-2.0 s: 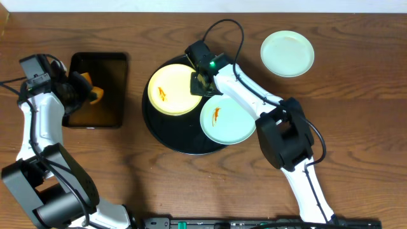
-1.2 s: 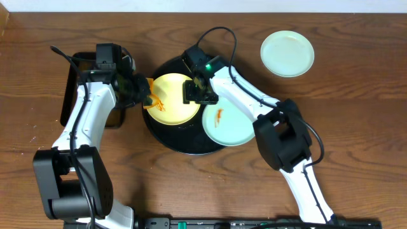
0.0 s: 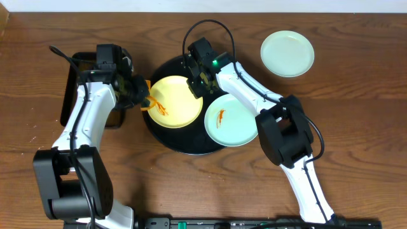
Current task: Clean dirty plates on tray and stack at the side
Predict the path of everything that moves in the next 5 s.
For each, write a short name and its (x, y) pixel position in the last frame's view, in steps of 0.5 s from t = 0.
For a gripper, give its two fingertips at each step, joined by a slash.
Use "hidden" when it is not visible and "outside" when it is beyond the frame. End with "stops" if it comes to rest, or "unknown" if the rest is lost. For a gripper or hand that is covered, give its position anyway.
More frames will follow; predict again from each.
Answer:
yellow plate: (175, 102) (175, 102) (175, 100) (174, 99) (174, 98) (174, 98) (174, 97) (174, 97) (172, 97) (175, 95) (184, 65)
orange and green sponge: (148, 95) (173, 94) (181, 96) (168, 95) (157, 94) (156, 93) (155, 93) (175, 87) (156, 90) (91, 50) (88, 81)
robot's left gripper: (144, 95)/(145, 95) (170, 94)/(171, 93) (180, 96)/(181, 96) (169, 97)/(170, 97) (148, 88)/(149, 88) (175, 101)/(176, 100) (149, 101)/(150, 100) (172, 87)/(173, 87) (147, 90)/(148, 90) (101, 63)/(102, 63) (82, 82)/(83, 81)
robot's right gripper: (197, 89)/(197, 89) (200, 93)/(200, 93) (200, 94)/(200, 94) (201, 95)/(201, 95) (201, 94)/(201, 94) (202, 95)/(202, 95) (201, 95)/(201, 95) (201, 95)/(201, 95) (199, 95)/(199, 95) (200, 87)/(200, 87) (206, 48)/(206, 48)

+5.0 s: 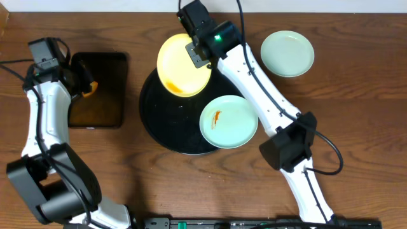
yellow plate: (184, 65) (172, 56) (174, 52) (179, 55) (202, 54) (288, 40) (291, 51) stops
pale green plate: (229, 122) (229, 122) (229, 122) (229, 122) (229, 122) (229, 122) (229, 122) (229, 122) (229, 122) (229, 122) (217, 112)
orange and green sponge: (88, 81) (92, 89) (92, 89) (93, 89) (93, 89) (93, 89) (93, 89) (93, 90) (93, 90) (93, 90) (100, 85)
robot's left gripper: (82, 82)/(83, 81) (87, 89)/(88, 88) stops
robot's right gripper: (206, 48)/(206, 48) (177, 42)/(177, 42) (176, 35)/(176, 35) (188, 41)/(188, 41) (235, 43)/(235, 43) (327, 39)/(327, 39) (309, 50)/(326, 59) (261, 71)/(285, 76) (257, 114)/(291, 116) (246, 132)/(264, 136) (250, 135)/(252, 135)

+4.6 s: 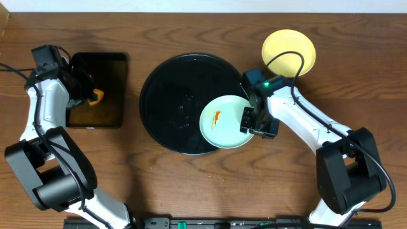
pale green plate: (229, 122) (214, 110) (200, 98) (194, 101) (191, 98) (188, 100) stops
orange and green sponge: (93, 90) (102, 84) (110, 78) (139, 76) (171, 87) (190, 94) (194, 96) (188, 95) (178, 94) (167, 93) (188, 97)
robot's left gripper: (89, 91)/(90, 90) (89, 91)/(90, 90) (100, 81)/(101, 80) (139, 74)/(140, 73) (170, 87)/(171, 87) (189, 97)/(190, 97) (189, 92)/(190, 91) (194, 95)/(195, 95) (179, 100)/(180, 100) (159, 97)/(160, 97) (188, 93)/(189, 93)
robot's right gripper: (246, 133)/(262, 137) (250, 134)/(250, 134) (227, 102)/(227, 102) (219, 103)/(219, 103) (216, 96)/(216, 96) stops

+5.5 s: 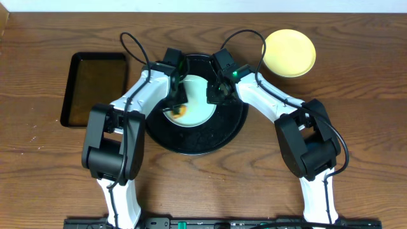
pale green plate: (189, 101) (191, 98) (200, 73) (193, 64) (189, 51) (232, 52) (295, 46) (357, 39) (355, 40) (354, 40) (355, 46)
orange and green sponge: (177, 104) hidden (93, 81) (86, 88) stops
robot's left gripper: (171, 106)/(172, 106) (125, 73)/(127, 73) (86, 81)/(87, 80) (78, 88)/(79, 87) stops
robot's right gripper: (215, 99)/(215, 99) (217, 92)/(217, 92) (225, 57)/(225, 57) (202, 48)/(202, 48) (187, 33)/(187, 33) (213, 56)/(213, 56) (315, 37)/(315, 37) (316, 47)/(320, 49) (343, 31)/(358, 36) (333, 48)/(348, 51) (328, 52)/(334, 53)

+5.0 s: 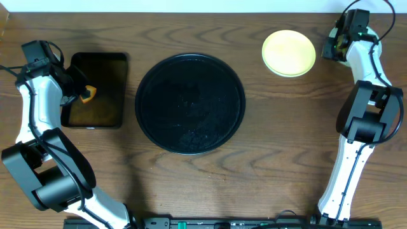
pale green plate: (355, 46) (348, 53) (329, 38) (287, 40) (290, 48) stops
robot's left gripper: (81, 88)/(82, 87) (81, 88)/(82, 87) (81, 88)/(82, 87) (80, 87)/(81, 86) (80, 87)/(81, 86) (81, 82)/(82, 81) (76, 72)/(77, 71) (79, 85)/(93, 73) (57, 72)/(78, 55) (61, 79)/(82, 62) (61, 79)/(82, 62)
robot's right gripper: (328, 52)/(334, 53) (327, 58)/(327, 58) (311, 28)/(311, 28) (265, 36)/(265, 36) (266, 41)/(277, 40) (264, 32)/(296, 32) (260, 52)/(290, 56) (249, 49)/(279, 53) (266, 59)/(301, 62) (265, 89)/(304, 87) (264, 92)/(301, 87)

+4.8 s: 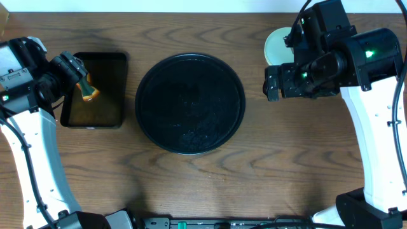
robot's right gripper: (264, 90)/(302, 87) (280, 95)/(320, 87) (292, 117)/(328, 114) (287, 129)/(319, 123) (285, 132)/(317, 125) (284, 133)/(316, 125) (286, 134)/(318, 127) (291, 132)/(326, 127) stops

